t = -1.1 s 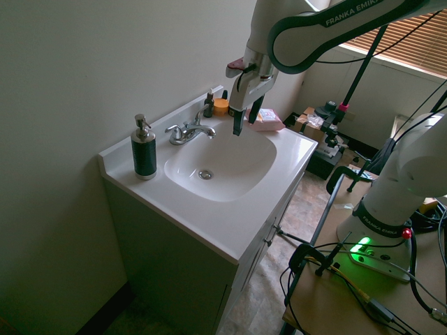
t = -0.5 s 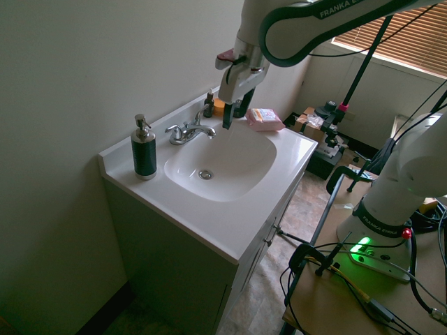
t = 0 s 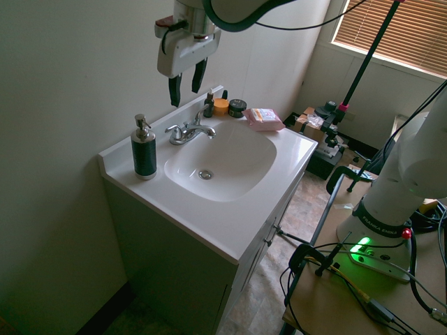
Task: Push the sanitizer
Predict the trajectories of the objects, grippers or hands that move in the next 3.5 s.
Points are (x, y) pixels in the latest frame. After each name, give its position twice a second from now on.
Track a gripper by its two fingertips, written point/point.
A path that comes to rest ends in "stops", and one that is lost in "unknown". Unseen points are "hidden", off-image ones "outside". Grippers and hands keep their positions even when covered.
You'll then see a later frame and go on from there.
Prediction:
robot gripper: (175, 106)/(195, 92) (154, 102)/(168, 93) (143, 111)/(150, 107) (137, 116)/(140, 115) (138, 119)/(141, 117) (140, 124)/(143, 122) (168, 115)/(172, 113) (198, 105)/(203, 103)

